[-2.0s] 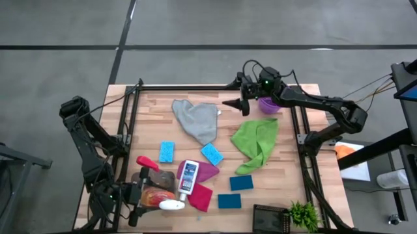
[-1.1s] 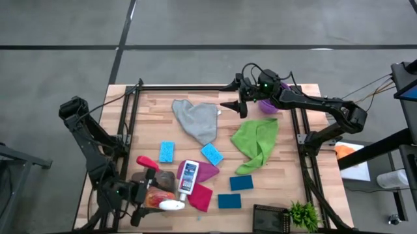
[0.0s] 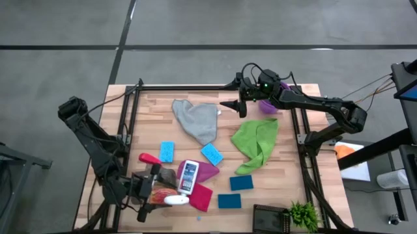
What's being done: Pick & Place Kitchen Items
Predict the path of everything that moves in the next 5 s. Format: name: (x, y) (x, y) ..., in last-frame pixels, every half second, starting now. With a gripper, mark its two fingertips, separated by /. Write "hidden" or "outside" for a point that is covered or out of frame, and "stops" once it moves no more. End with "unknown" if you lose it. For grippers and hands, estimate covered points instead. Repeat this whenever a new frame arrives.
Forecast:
robot's left gripper: (177, 188)/(172, 206) (174, 188)/(171, 198) (168, 195)/(168, 196) (159, 191)/(158, 192) (157, 182)/(157, 183) (160, 190)/(159, 192) (163, 177)/(160, 196) (155, 177)/(155, 178) (139, 183)/(139, 183) (135, 193)/(135, 193) (135, 192)/(135, 192)
robot's right gripper: (220, 102)/(219, 90) (220, 103)/(219, 90) (219, 103)/(219, 91) (213, 121)/(210, 109) (208, 147)/(204, 134) (207, 162)/(202, 149) (207, 167)/(202, 153) (208, 179)/(202, 166) (205, 186)/(204, 185) (199, 195)/(199, 195) (184, 195)/(184, 195)

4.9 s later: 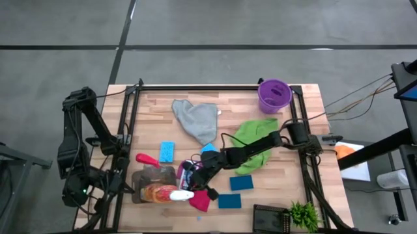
orange spray bottle: (165, 194) (162, 195) (162, 195) (162, 195) (162, 195) (162, 195) (161, 195) (160, 196) (160, 196) (159, 196) (156, 196)
robot's right gripper: (185, 196)/(185, 196) (181, 193)/(181, 193) (191, 184)/(191, 184) (217, 206)/(217, 206) (204, 197)/(204, 197) (193, 199)/(193, 199) (189, 198)/(188, 198) (183, 199)/(183, 199) (194, 206)/(194, 206) (184, 210)/(184, 210) (170, 207)/(170, 207)

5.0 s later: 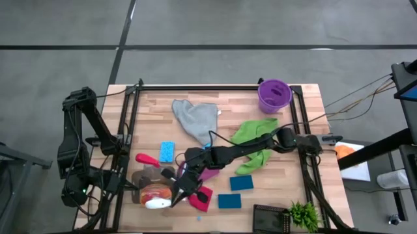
orange spray bottle: (156, 196) (150, 196) (144, 197) (140, 196) (145, 190) (149, 185) stops
robot's left gripper: (138, 189)/(138, 189) (139, 188)/(139, 188) (140, 186)/(140, 186) (134, 185)/(134, 185) (117, 210)/(116, 211) (127, 210)/(120, 222) (137, 193)/(133, 207) (138, 183)/(137, 196) (139, 176)/(140, 191) (160, 190)/(154, 207) (191, 112)/(189, 126)
robot's right gripper: (170, 207)/(170, 207) (154, 203)/(154, 203) (152, 200)/(152, 200) (150, 193)/(150, 193) (174, 185)/(174, 184) (206, 168)/(205, 168) (209, 170)/(206, 158) (202, 191)/(196, 181) (196, 202)/(192, 196) (196, 211)/(191, 207) (203, 224)/(198, 220)

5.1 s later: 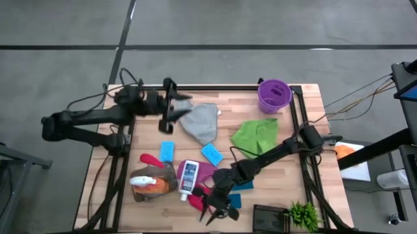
robot's left gripper: (192, 99)/(191, 111) (187, 101)/(186, 111) (175, 111)/(176, 120) (177, 119)/(179, 128) stops
robot's right gripper: (206, 226)/(201, 223) (218, 218)/(214, 214) (213, 191)/(211, 186) (203, 189)/(201, 184) (192, 203)/(187, 193) (192, 206)/(185, 196) (192, 206)/(183, 198) (189, 205)/(181, 197) (188, 207)/(179, 198) (188, 207)/(180, 199) (192, 201)/(184, 194)

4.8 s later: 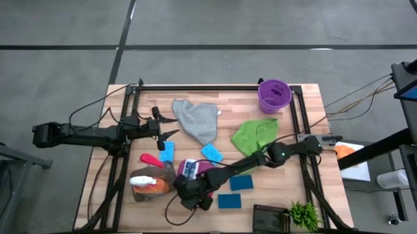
white cleaner bottle: (189, 177) (194, 176) (195, 175) (196, 173) (197, 172) (197, 172) (199, 172) (203, 172) (205, 172) (200, 178) (182, 204)
red cloth: (201, 197) (204, 199) (204, 199) (204, 198) (204, 198) (204, 198) (204, 198) (204, 198) (206, 199) (205, 205) (205, 206)
robot's right gripper: (190, 202)/(181, 194) (190, 200)/(187, 197) (191, 198)/(191, 198) (197, 196)/(195, 193) (203, 194)/(194, 188) (198, 191)/(193, 188) (197, 191)/(193, 189) (197, 191)/(194, 189) (198, 191)/(195, 188) (196, 200)/(192, 197) (189, 220)/(185, 218)

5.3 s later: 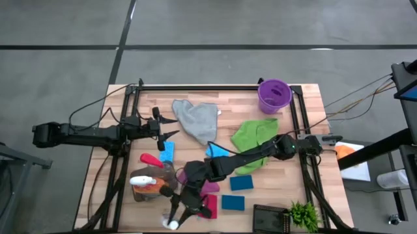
white cleaner bottle: (170, 222) (161, 209) (175, 194) (173, 188) (171, 182) (171, 180) stops
robot's left gripper: (178, 122)/(180, 131) (178, 122)/(180, 132) (177, 121)/(178, 131) (174, 121)/(175, 131) (174, 121)/(176, 131) (174, 121)/(176, 131) (174, 121)/(176, 131) (174, 121)/(175, 131) (173, 124)/(173, 134) (173, 129)/(174, 138) (173, 130)/(173, 139)
robot's right gripper: (175, 228)/(170, 225) (164, 214)/(161, 210) (180, 202)/(179, 197) (178, 181)/(178, 176) (173, 184)/(172, 179) (170, 184)/(169, 179) (169, 190)/(166, 174) (175, 190)/(173, 177) (196, 174)/(195, 167) (215, 167)/(215, 161) (229, 174)/(229, 168)

